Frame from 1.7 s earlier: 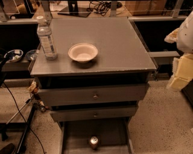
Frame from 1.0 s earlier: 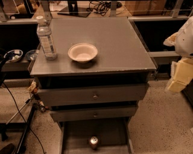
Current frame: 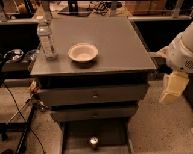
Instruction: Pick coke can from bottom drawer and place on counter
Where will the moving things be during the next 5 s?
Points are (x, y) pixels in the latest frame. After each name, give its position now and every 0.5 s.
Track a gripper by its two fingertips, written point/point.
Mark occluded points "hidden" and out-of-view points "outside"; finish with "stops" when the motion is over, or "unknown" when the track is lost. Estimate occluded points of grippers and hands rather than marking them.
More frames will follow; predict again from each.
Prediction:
robot gripper with tan fingers: (157, 54)/(162, 102) (152, 72)/(156, 122) (147, 85)/(150, 134) (141, 95)/(142, 142) (136, 105)/(135, 149) (135, 106)/(133, 150) (134, 108)/(131, 150) (132, 111)/(127, 148) (130, 113)/(125, 149) (127, 117)/(121, 152) (122, 121)/(117, 153)

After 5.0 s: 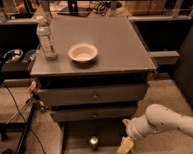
robot gripper with tan fingers: (122, 121)/(117, 153) (119, 123)/(114, 153) (120, 123)/(115, 153) (123, 125)/(120, 153) (124, 127)/(121, 153) (123, 129)/(120, 153) (121, 131)/(120, 153) (118, 133)/(117, 153) (112, 134)/(111, 153) (111, 134)/(109, 153) (108, 135)/(106, 153)

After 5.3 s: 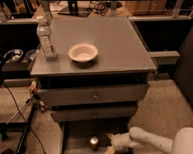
robot gripper with tan fingers: (106, 134)/(104, 153) (101, 134)/(98, 153) (98, 134)/(94, 153) (97, 134)/(93, 153) (96, 134)/(92, 153) (94, 135)/(91, 152) (91, 138)/(90, 148) (91, 138)/(89, 147) stops

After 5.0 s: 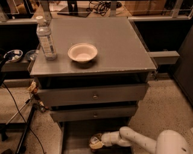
red coke can: (94, 143) (96, 142) (97, 140) (98, 139) (100, 136) (103, 134) (107, 131) (109, 128) (110, 125) (112, 122) (114, 118)
robot gripper with tan fingers: (92, 137)/(90, 146) (93, 135)/(91, 144) (94, 133)/(92, 142) (96, 131)/(93, 140) (97, 128)/(95, 138) (100, 126)/(98, 136) (104, 123)/(102, 133) (106, 119)/(103, 130) (107, 116)/(104, 126) (109, 112)/(105, 123) (111, 109)/(107, 120)

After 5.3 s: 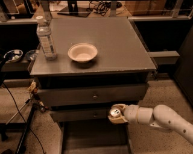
red coke can: (115, 116) (119, 112) (123, 109) (127, 104) (130, 98) (131, 97) (131, 97) (133, 95) (141, 86) (144, 82) (148, 75)
robot gripper with tan fingers: (112, 107)/(108, 118) (116, 103)/(112, 114) (119, 99)/(116, 111) (123, 94)/(119, 106) (126, 88)/(122, 99) (126, 87)/(123, 99) (127, 86)/(124, 98) (129, 83)/(126, 97) (136, 74)/(134, 88) (139, 69)/(136, 83) (142, 62)/(140, 76)

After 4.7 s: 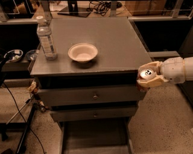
red coke can: (145, 80) (149, 72) (153, 65) (153, 61) (149, 54) (151, 52) (148, 51) (141, 49) (134, 48) (133, 49) (131, 50)
robot gripper with tan fingers: (140, 68)/(137, 82) (144, 60)/(141, 74) (148, 52)/(145, 66) (147, 49)/(146, 62) (144, 42)/(144, 54) (145, 40)/(146, 52) (142, 39)/(143, 51) (135, 38)/(137, 49) (128, 37)/(131, 48) (127, 38)/(129, 48) (126, 39)/(128, 49)

